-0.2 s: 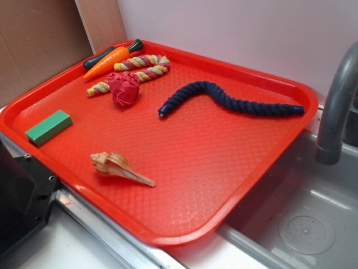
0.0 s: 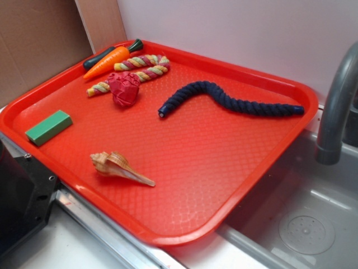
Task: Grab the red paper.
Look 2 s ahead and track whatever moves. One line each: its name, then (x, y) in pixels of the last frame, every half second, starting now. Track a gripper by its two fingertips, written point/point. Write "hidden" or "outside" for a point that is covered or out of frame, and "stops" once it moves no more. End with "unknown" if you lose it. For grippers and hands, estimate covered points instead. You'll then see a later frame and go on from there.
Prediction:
crumpled red paper: (124, 89) (124, 89) (125, 88) (132, 86) (145, 83)
robot's right gripper: outside (25, 21)/(65, 33) (89, 71)/(126, 78) (130, 95)/(160, 101) (130, 88)/(152, 95)

